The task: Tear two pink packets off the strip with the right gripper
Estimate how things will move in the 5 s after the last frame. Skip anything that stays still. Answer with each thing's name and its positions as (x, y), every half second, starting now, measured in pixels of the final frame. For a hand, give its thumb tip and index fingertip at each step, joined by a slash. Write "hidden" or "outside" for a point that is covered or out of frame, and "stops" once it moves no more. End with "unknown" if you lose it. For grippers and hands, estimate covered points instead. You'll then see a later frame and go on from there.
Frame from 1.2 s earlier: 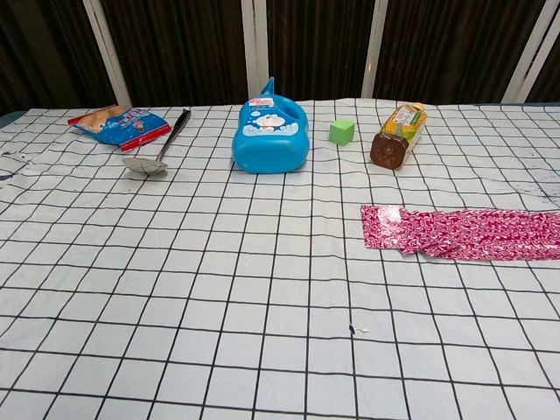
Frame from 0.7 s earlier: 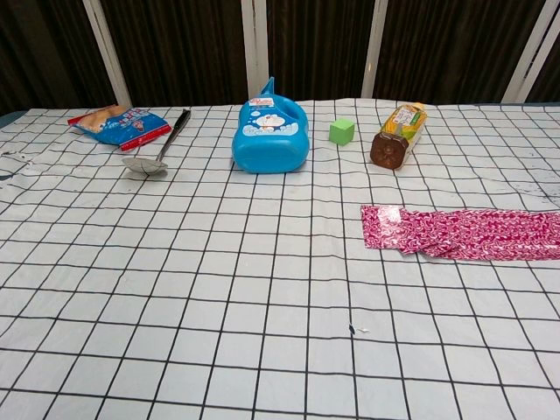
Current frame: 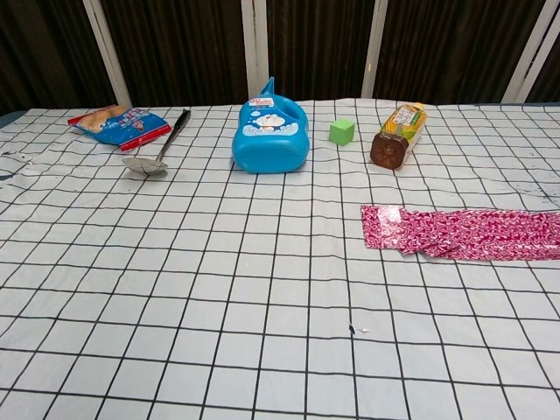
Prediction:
pink patterned packet: (382, 227) (382, 227) (382, 227) (382, 227) (383, 227) (381, 227) (365, 228) (342, 233) (334, 234) stops
right robot hand: outside (546, 176)/(523, 146) (476, 217)/(423, 202) (424, 233)/(383, 224) (414, 232)/(379, 225) (413, 238)/(379, 230) (389, 243)/(356, 234) (362, 244)/(330, 237) (358, 230)/(327, 221) (387, 222)/(355, 213) (422, 227)/(388, 218)

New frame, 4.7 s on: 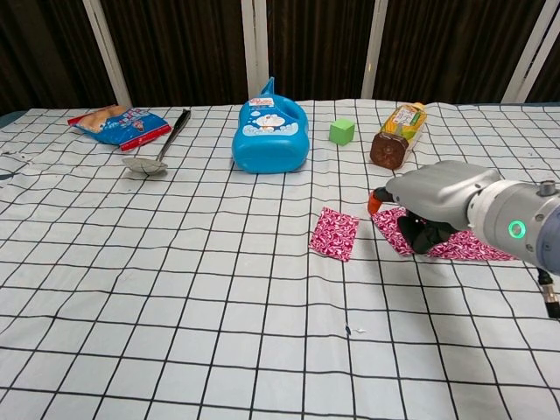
pink patterned packet: (404, 230) (404, 230) (408, 233) (410, 242) (408, 257) (408, 272) (409, 276) (409, 276) (404, 281) (409, 306) (417, 331)
pink patterned packet: (426, 232) (426, 232) (427, 234) (428, 243) stops
right robot hand: (405, 223)/(371, 213) (433, 230)/(400, 221) (444, 239)/(408, 231) (455, 256)/(416, 246) (454, 275)/(411, 263) (464, 298)/(415, 284) (481, 296)/(426, 280) (471, 289)/(423, 274) (465, 295)/(418, 280) (479, 328)/(423, 308) (493, 324)/(431, 302)

